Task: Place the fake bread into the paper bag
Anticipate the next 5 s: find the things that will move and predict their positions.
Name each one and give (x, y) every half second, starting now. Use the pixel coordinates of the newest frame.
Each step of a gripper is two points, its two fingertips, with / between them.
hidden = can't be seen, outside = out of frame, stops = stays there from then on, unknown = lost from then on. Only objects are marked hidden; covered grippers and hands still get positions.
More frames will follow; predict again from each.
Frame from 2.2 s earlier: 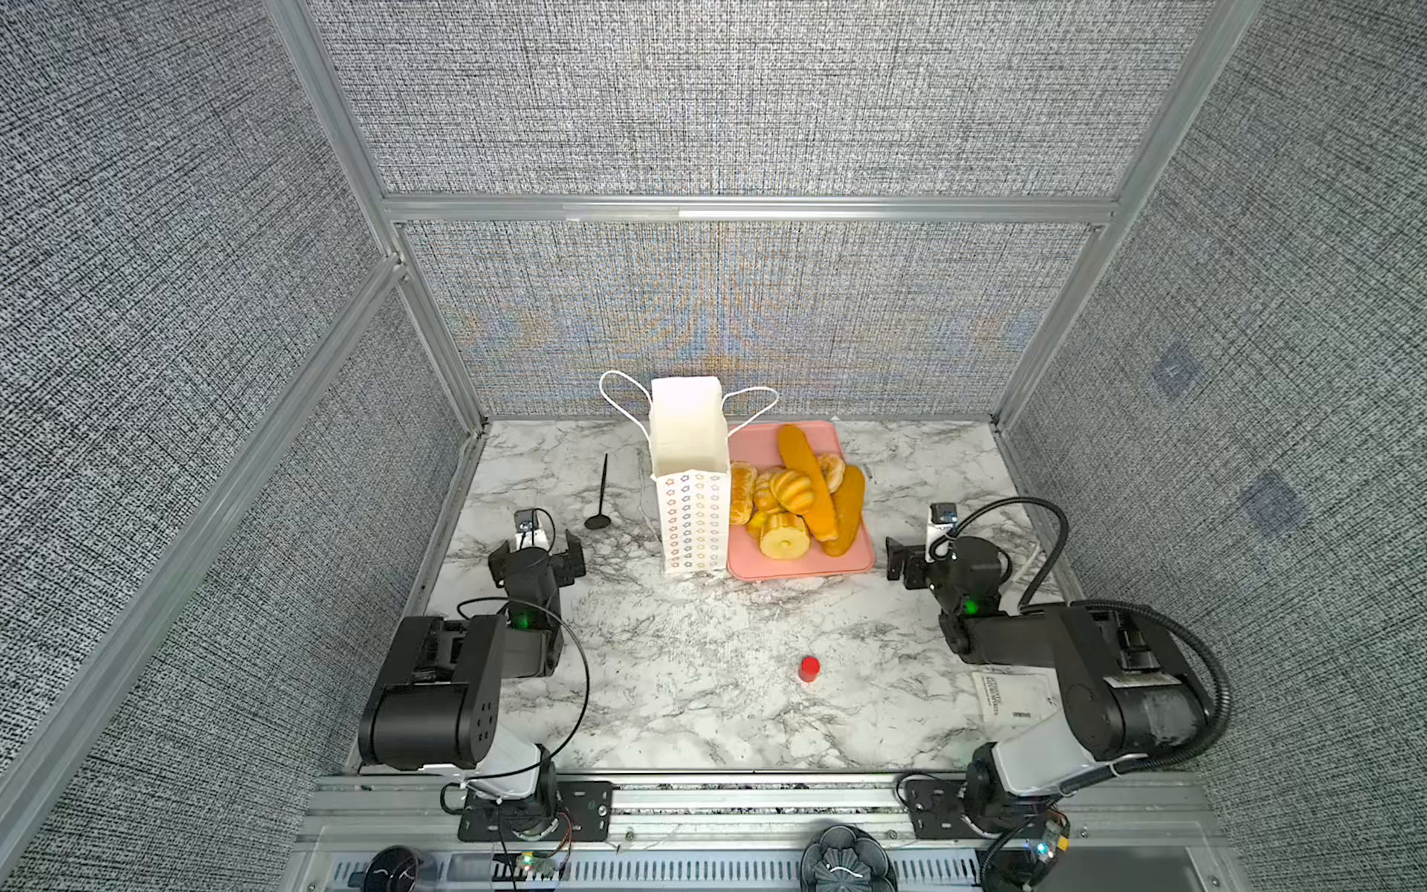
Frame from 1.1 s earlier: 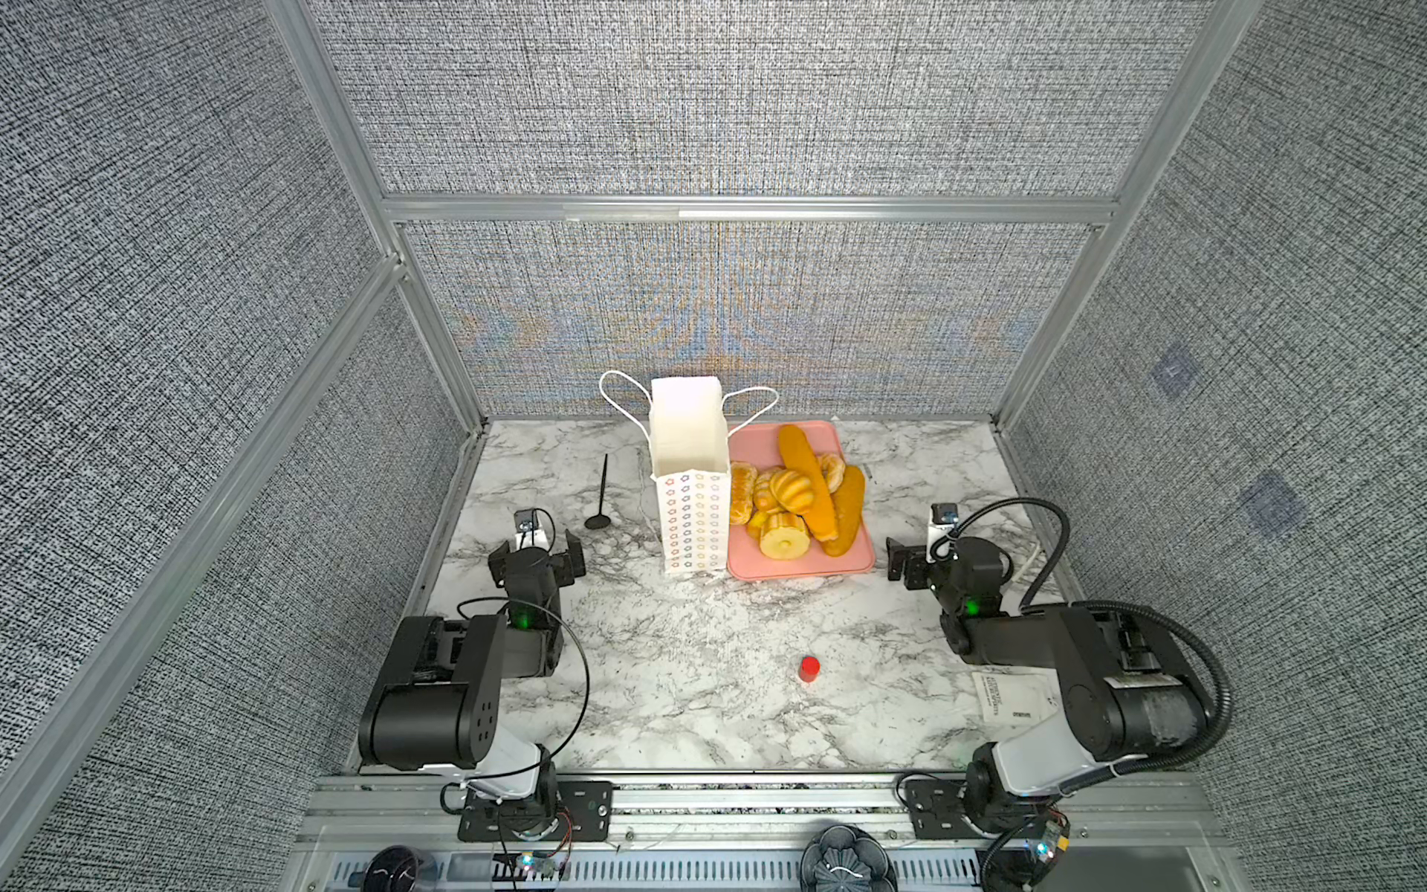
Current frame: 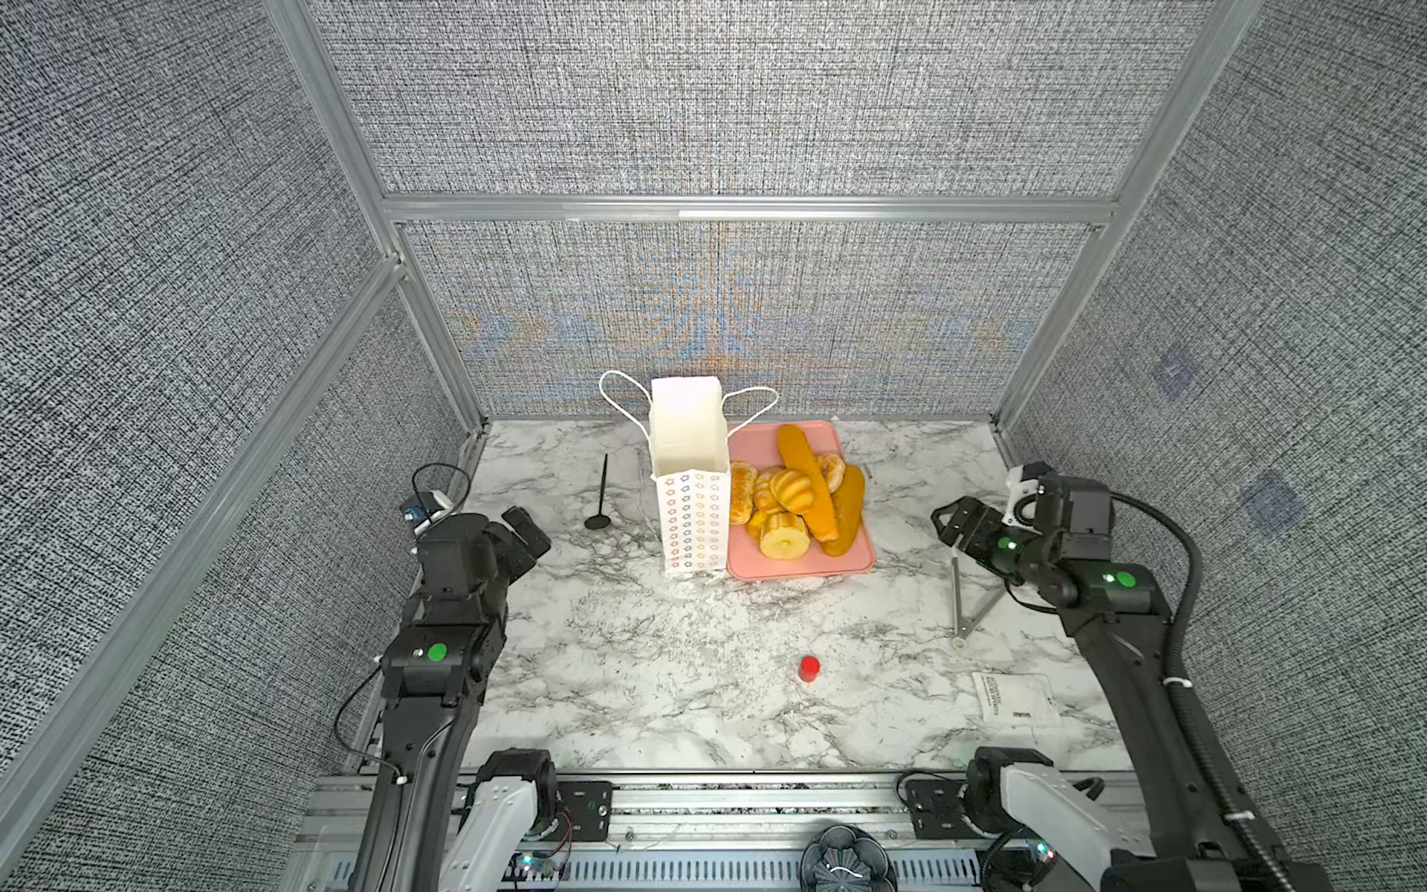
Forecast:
white paper bag: (691, 475) (691, 475) (691, 475) (691, 475) (690, 478) (681, 493) (668, 527) (662, 550) (660, 564) stops
robot's left gripper: (470, 555)/(524, 513) (540, 535)/(580, 502) (600, 494)/(646, 471) (624, 466)/(662, 449) (644, 448)/(656, 443) (637, 464)/(638, 464) (622, 501)/(623, 501) (615, 525)/(616, 525) (616, 543)/(617, 543) (598, 549)/(637, 536) (580, 535)/(636, 516)
robot's right gripper: (934, 515)/(976, 541) (921, 516)/(961, 540) (908, 531)/(958, 554) (895, 514)/(944, 529) (885, 504)/(928, 512) (880, 495)/(920, 502) (872, 492)/(911, 500) (864, 491)/(903, 498) (865, 491)/(903, 499) (857, 489)/(898, 498) (884, 484)/(942, 500)

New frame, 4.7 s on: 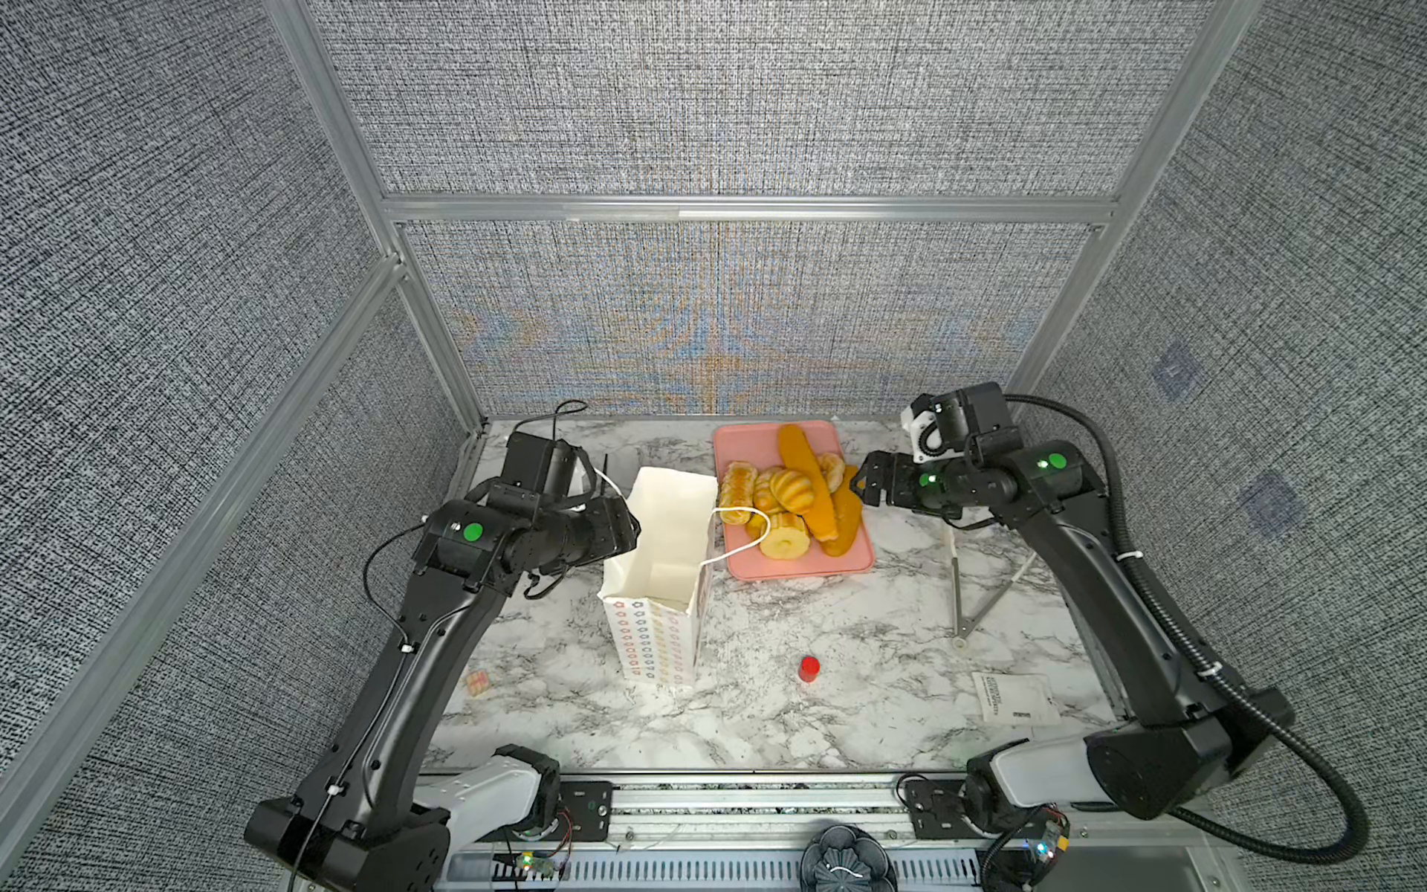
white-tipped metal tongs: (981, 578) (981, 578) (981, 578) (981, 578) (980, 577) (974, 572) (960, 563) (950, 555) (945, 548) stops
robot's right gripper: (853, 484)/(906, 495) (920, 491)/(977, 517) (966, 540)/(1018, 580) (973, 579)/(1024, 622) (949, 594)/(1000, 626) (946, 596)/(1000, 621) (934, 582)/(981, 598) (921, 572)/(970, 584) (913, 561)/(961, 578) stops

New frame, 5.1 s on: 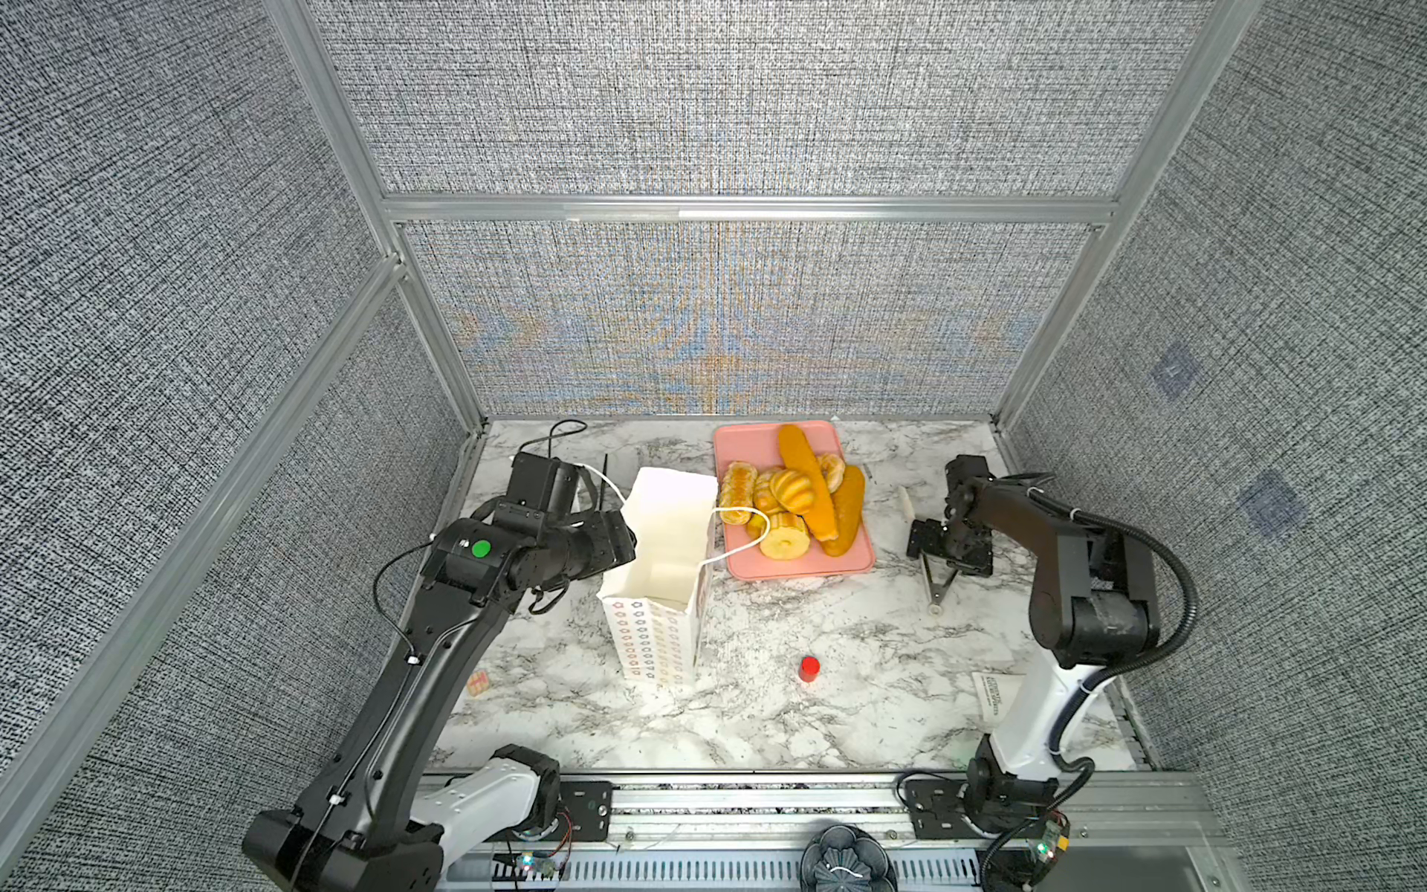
white-tipped metal tongs: (941, 546) (936, 544) (941, 537) (941, 520) (950, 508) (952, 515) (941, 575) (928, 622) (924, 640) (920, 637) (919, 602)
robot's left gripper: (586, 559)/(633, 540) (585, 556)/(633, 537) (583, 547)/(631, 528) (583, 538)/(632, 520) (584, 531)/(633, 512) (574, 527)/(627, 507) stops
robot's right gripper: (913, 558)/(962, 571) (917, 559)/(956, 569) (925, 546)/(950, 553) (924, 530)/(947, 539) (929, 522)/(955, 535) (931, 530)/(955, 543) (922, 592)/(951, 601) (898, 641)/(927, 649) (901, 654)/(935, 664) (896, 655)/(936, 671) (902, 624)/(932, 637)

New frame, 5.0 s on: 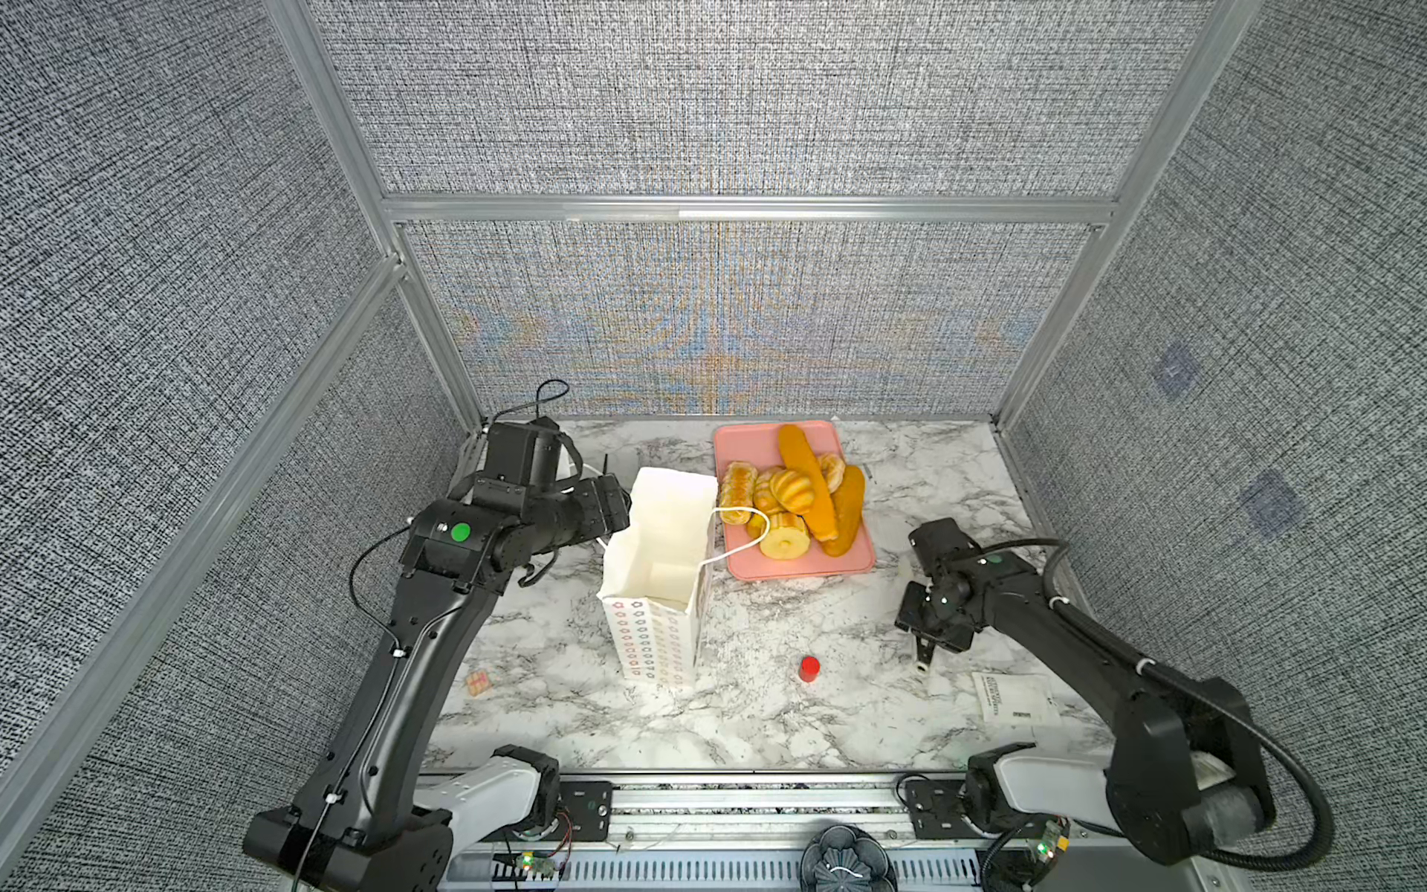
white-tipped metal tongs: (919, 602) (916, 549) (894, 524) (885, 529) (870, 506) (847, 497) (830, 499) (821, 498) (821, 497) (825, 500) (836, 484)
robot's right gripper: (902, 623)/(932, 637) (897, 560)/(929, 569) (877, 542)/(904, 550) (870, 547)/(897, 554) (853, 524)/(878, 529) (835, 517)/(860, 520) (821, 515)/(849, 516) (813, 516)/(843, 516) (814, 516)/(839, 516) (820, 516)/(840, 516) (828, 501)/(848, 501)

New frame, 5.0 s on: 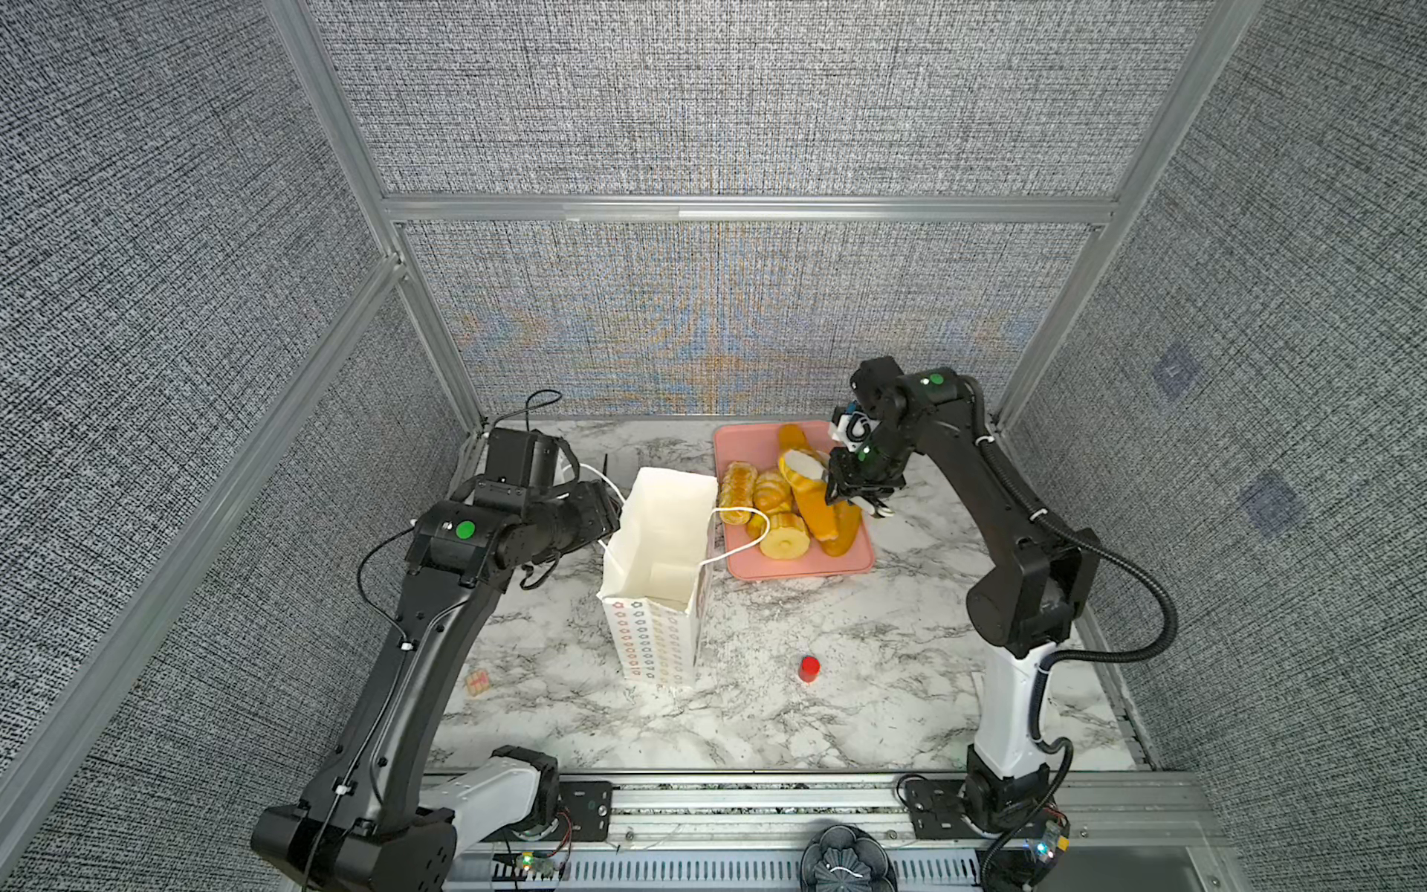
white-tipped metal tongs: (836, 484) (848, 459) (835, 443) (800, 440) (756, 464) (738, 506) (729, 521) (728, 515) (743, 498) (793, 465) (856, 471)
striped round bread roll: (798, 471) (802, 436) (783, 415) (738, 403) (688, 430) (674, 477) (667, 493) hidden hidden hidden hidden
robot's left gripper: (581, 527)/(619, 509) (594, 543)/(628, 529) (615, 538)/(622, 535) (608, 535)/(609, 534) (609, 523)/(610, 522) stops
robot's right gripper: (828, 501)/(848, 501) (836, 473)/(857, 473) (826, 460)/(846, 462) (783, 453)/(800, 457) (732, 490)/(750, 490) (719, 530)/(740, 527) (714, 543)/(740, 537) (712, 542)/(743, 535) (723, 520)/(752, 514) (780, 482)/(808, 480) (841, 499)/(869, 501)

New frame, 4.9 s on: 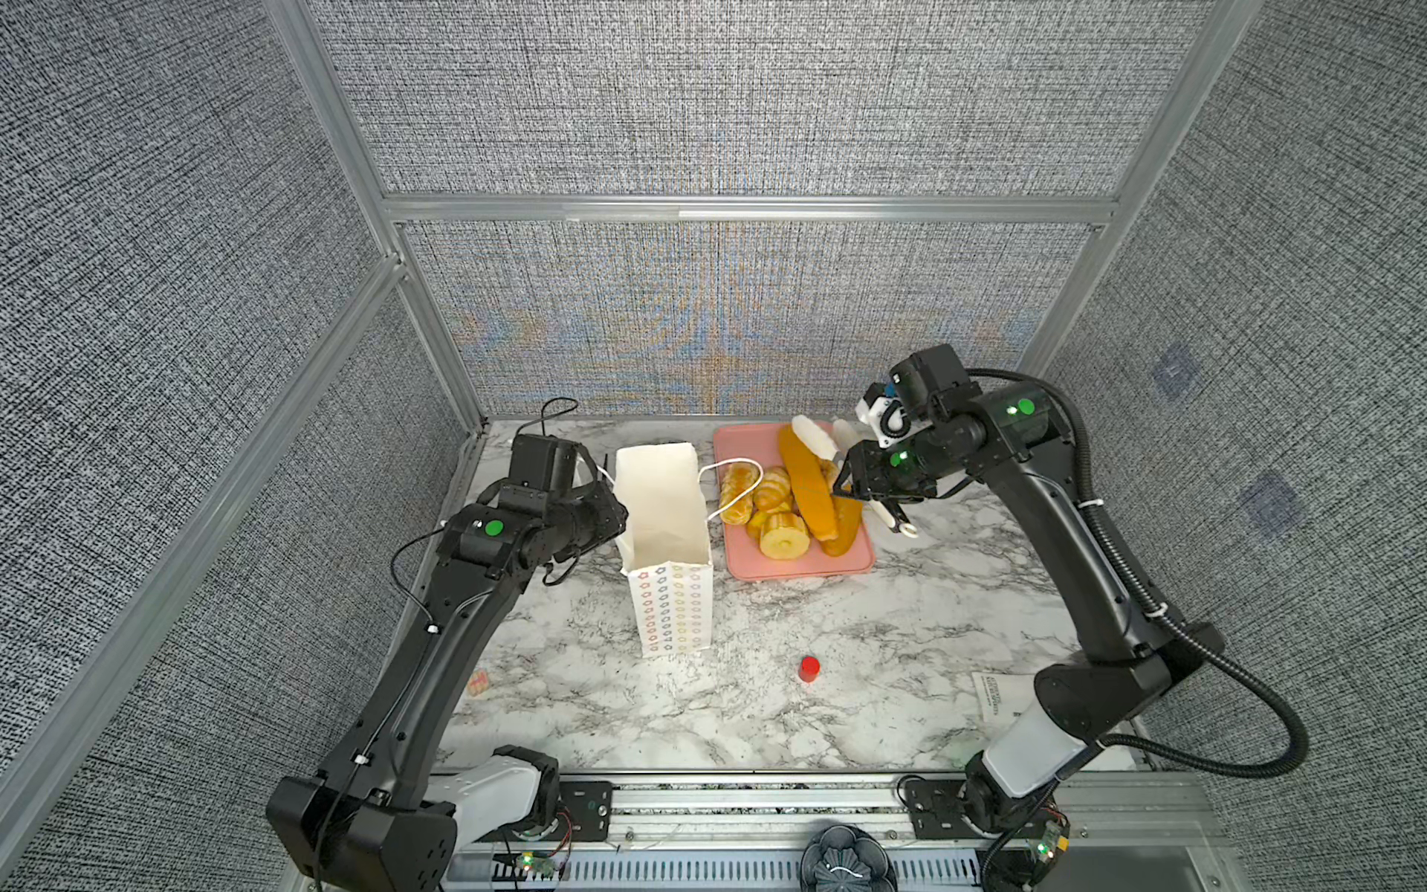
white-tipped metal tongs: (854, 468) (863, 483) (871, 499) (872, 497) (870, 504) (863, 505) (857, 506) (859, 506) (864, 504) (872, 495) (878, 477)
long orange baguette: (807, 482) (807, 482) (807, 482) (807, 482) (807, 482) (807, 482) (807, 482) (809, 480) (811, 478) (816, 468) (816, 437)
robot's right gripper: (835, 491)/(863, 493) (842, 532)/(869, 535) (854, 521)/(880, 526) (856, 515)/(880, 520) (853, 528)/(876, 533) (849, 529)/(870, 534) (844, 532)/(864, 536) (844, 532)/(859, 536) (850, 524)/(862, 527) (854, 513)/(865, 517) (857, 490)/(867, 494)

